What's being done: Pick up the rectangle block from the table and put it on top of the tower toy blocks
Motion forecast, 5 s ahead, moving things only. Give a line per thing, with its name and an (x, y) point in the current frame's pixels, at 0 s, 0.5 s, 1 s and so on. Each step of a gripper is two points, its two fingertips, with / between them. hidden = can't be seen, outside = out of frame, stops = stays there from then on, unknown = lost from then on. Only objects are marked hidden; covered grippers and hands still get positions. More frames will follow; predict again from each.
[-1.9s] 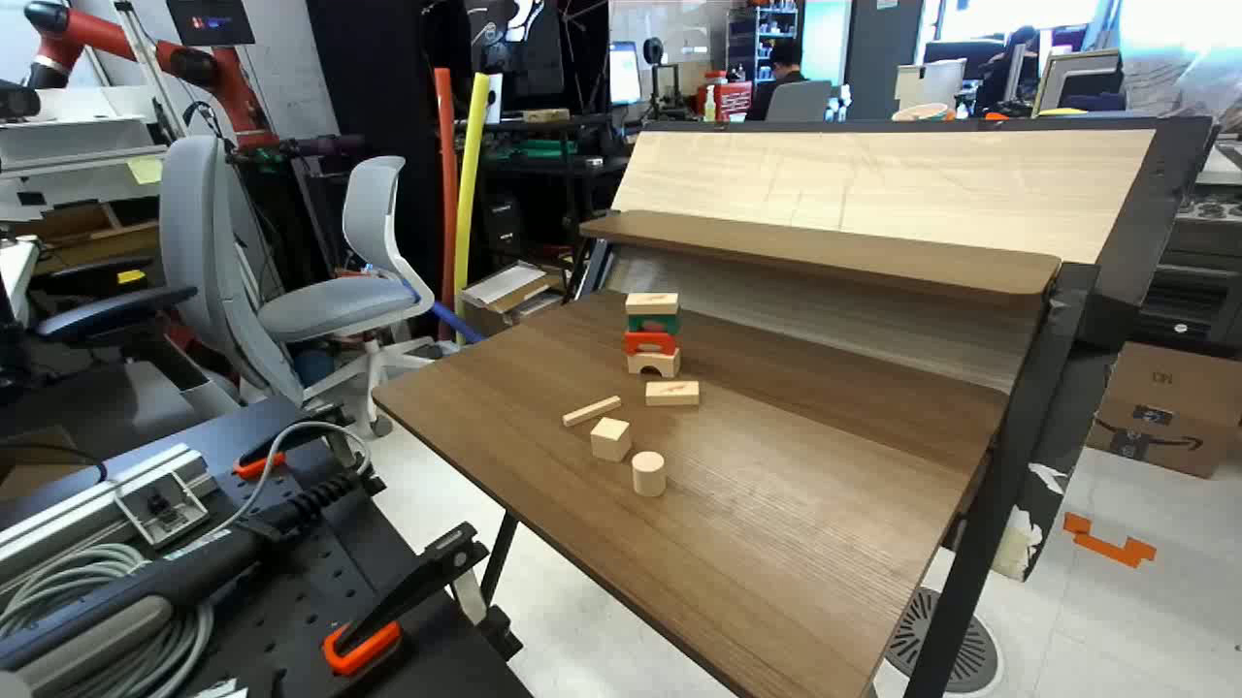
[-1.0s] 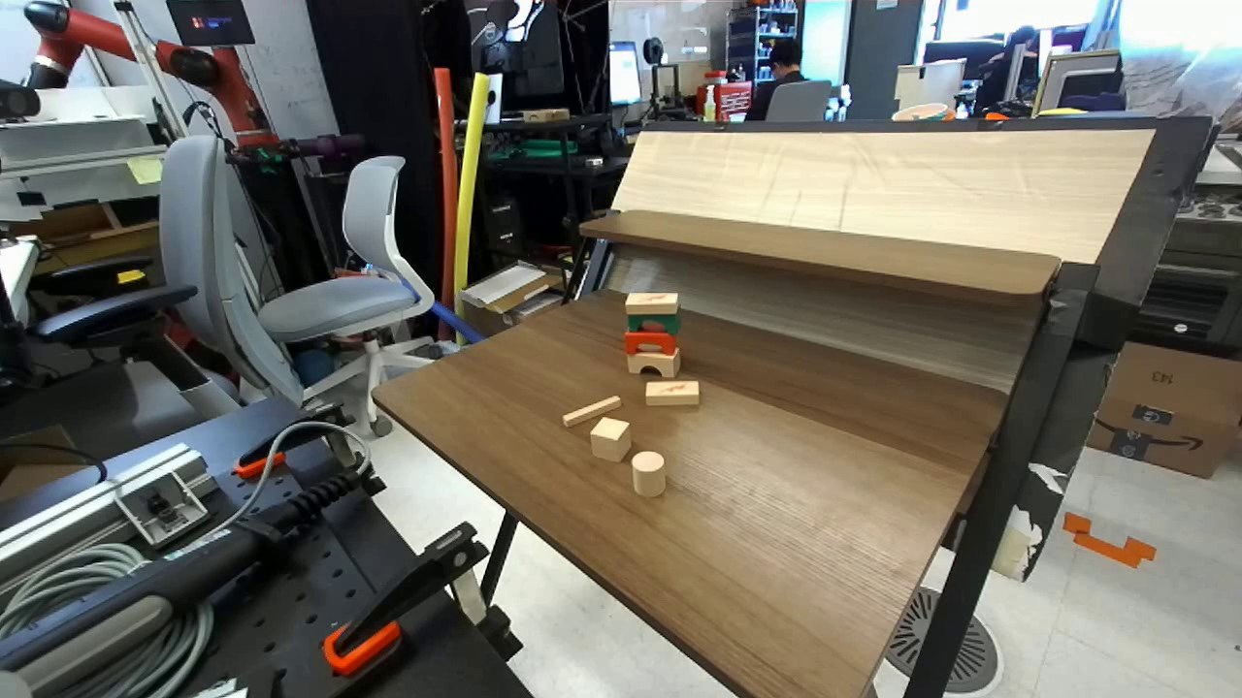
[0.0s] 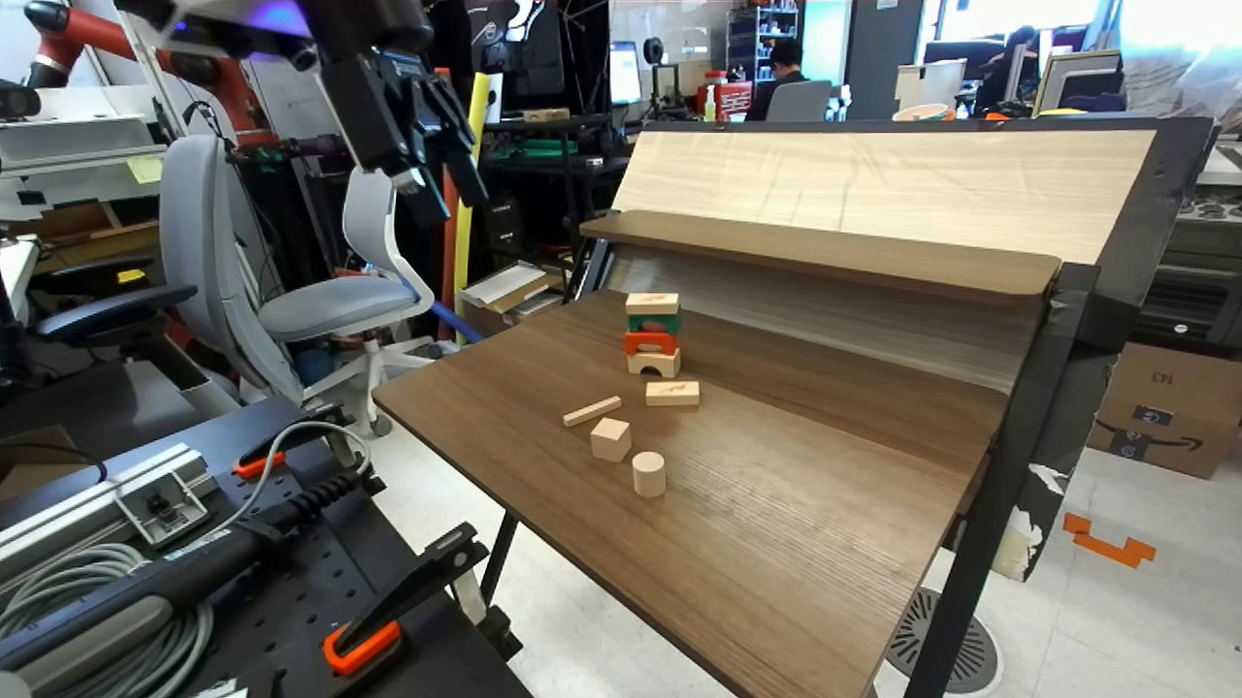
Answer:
gripper: (439, 218)/(476, 201) (566, 231)/(614, 207) (589, 245)/(636, 221) (545, 236)/(598, 220) (561, 229)/(607, 223) (606, 255)/(646, 249) (640, 261)/(672, 251) (673, 265)/(696, 244) (686, 278)/(702, 251) (661, 328)/(679, 300) (653, 341)/(673, 313)

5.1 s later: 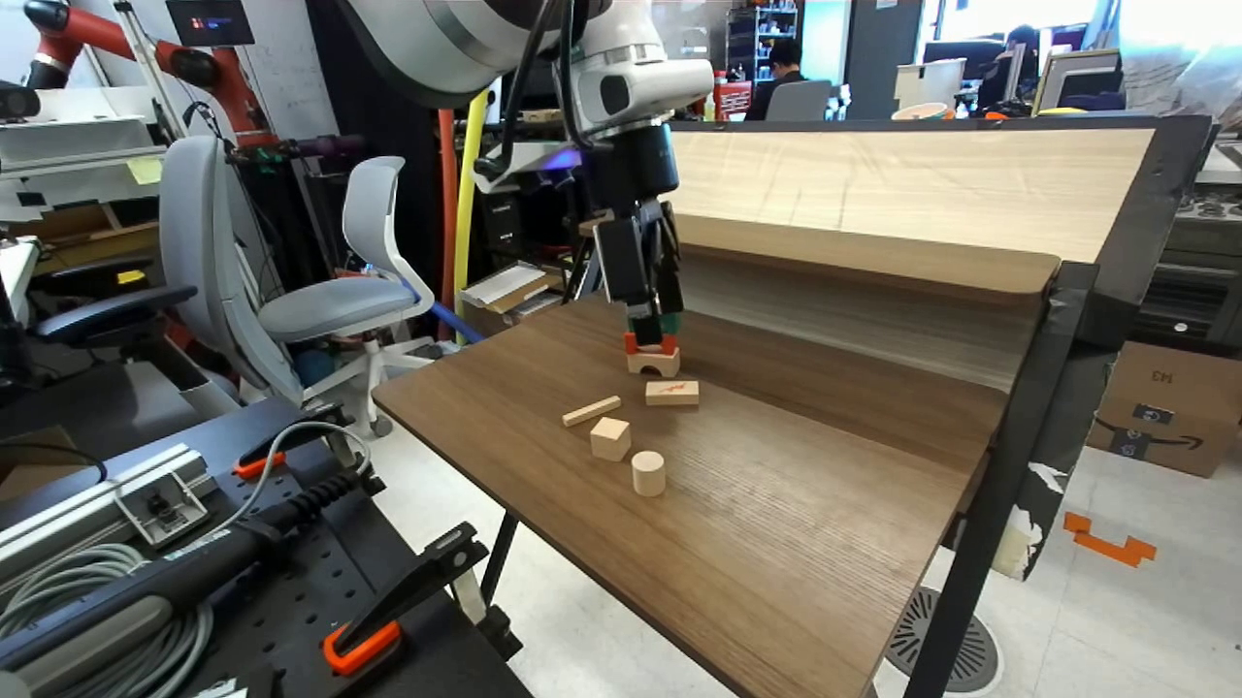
gripper: (653, 342)/(673, 313) (617, 369)/(648, 339) (626, 395)/(652, 365) (646, 409)/(668, 379) (661, 404)/(680, 374) (668, 413)/(686, 383) (680, 415)/(692, 389) (687, 416)/(699, 386) stops

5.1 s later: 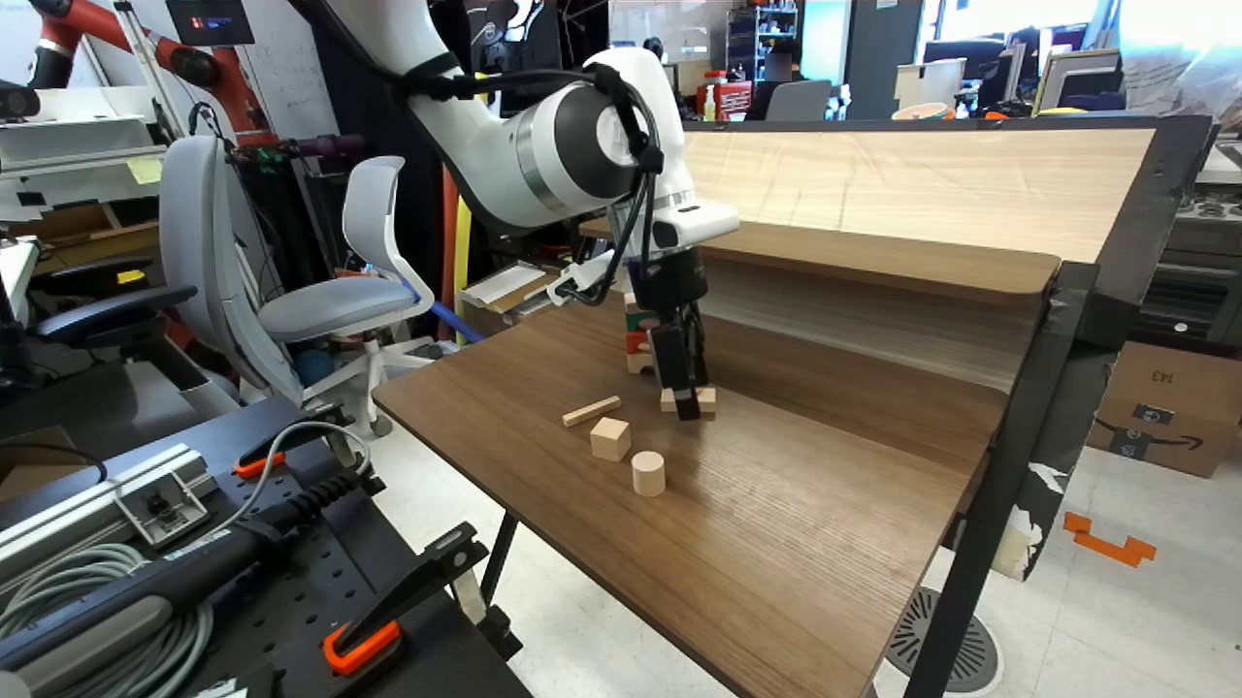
rectangular wooden block: (687, 401) (687, 408) (693, 392) (692, 349) (668, 310) (654, 295) (647, 287) (640, 279) (645, 280) stops
gripper: (690, 416)/(698, 386) (696, 427)/(702, 404) (707, 406)/(709, 395) (712, 356)/(713, 346) (685, 315)/(686, 306) (663, 289)/(663, 281) (650, 284)/(652, 277) (654, 278)/(657, 271) (663, 281)/(666, 275) (668, 293)/(671, 287) (669, 290)/(672, 284)

